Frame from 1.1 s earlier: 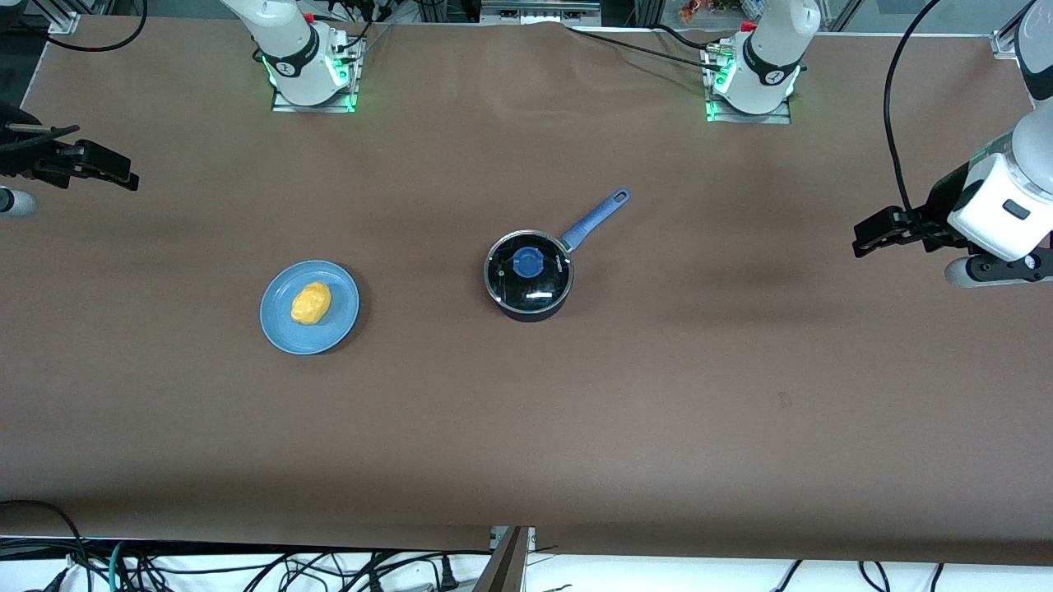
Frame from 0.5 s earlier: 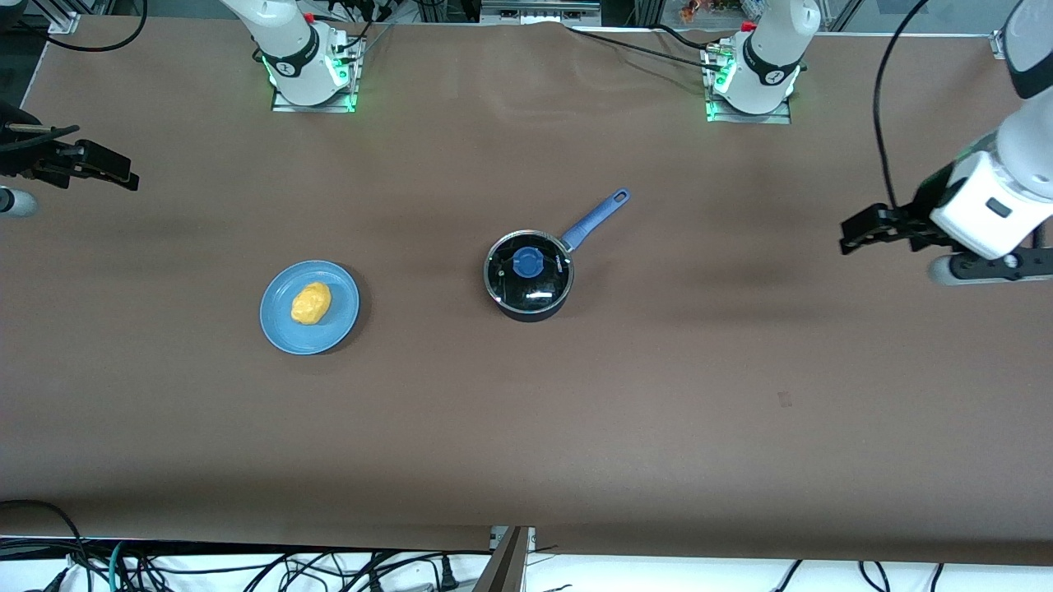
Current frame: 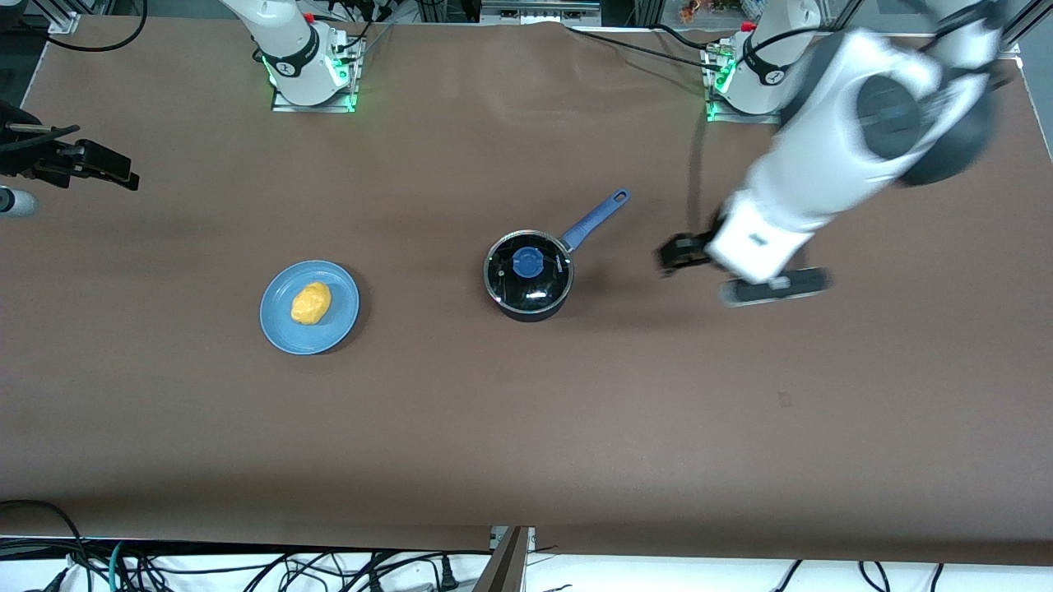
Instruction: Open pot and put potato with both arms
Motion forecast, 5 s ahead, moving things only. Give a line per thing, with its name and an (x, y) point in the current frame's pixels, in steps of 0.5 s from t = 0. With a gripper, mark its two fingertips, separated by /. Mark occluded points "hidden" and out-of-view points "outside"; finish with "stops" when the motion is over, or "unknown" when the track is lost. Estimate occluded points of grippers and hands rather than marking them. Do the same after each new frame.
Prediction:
glass pot lid with blue knob: (528, 271) (528, 271) (528, 271) (528, 271) (528, 271) (528, 274) (572, 299) (704, 336) (800, 344) (821, 341) (824, 340)
yellow potato: (311, 303) (311, 303) (311, 303) (311, 303) (311, 303) (311, 303) (309, 300) (322, 286) (395, 273) (510, 273) (536, 277)
robot's left gripper: (668, 270)/(723, 263) (544, 281)/(594, 274) (512, 269)/(559, 268) (506, 262)/(550, 262) (510, 263)/(548, 263) (513, 265)/(542, 265) (534, 281)/(565, 281) (698, 334)/(730, 338) (823, 336)/(851, 345) (822, 332)/(851, 341) (826, 314)/(871, 327)
robot's right gripper: (71, 182)/(134, 184) (78, 177)/(140, 179) (135, 228)/(192, 228) (228, 279)/(275, 295) (276, 298)/(314, 317) (289, 299)/(327, 316) (299, 301)/(325, 312) (287, 286)/(317, 297) (379, 260)/(406, 279) (513, 263)/(534, 284) (524, 271)/(545, 291)

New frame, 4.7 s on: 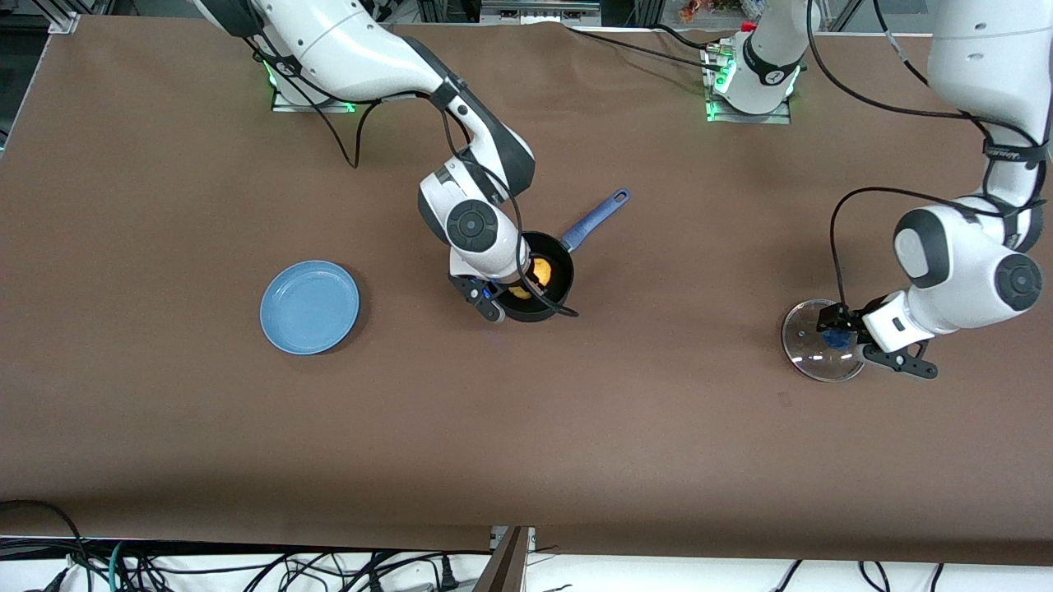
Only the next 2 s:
robot's left gripper: (821, 329)/(856, 340) (828, 295)/(878, 305) (861, 250)/(922, 256) (886, 226)/(952, 231) (889, 227)/(955, 230)
robot's right gripper: (518, 271)/(539, 291) (522, 267)/(551, 294) (494, 264)/(528, 295) (322, 249)/(371, 277) (142, 231)/(202, 245)

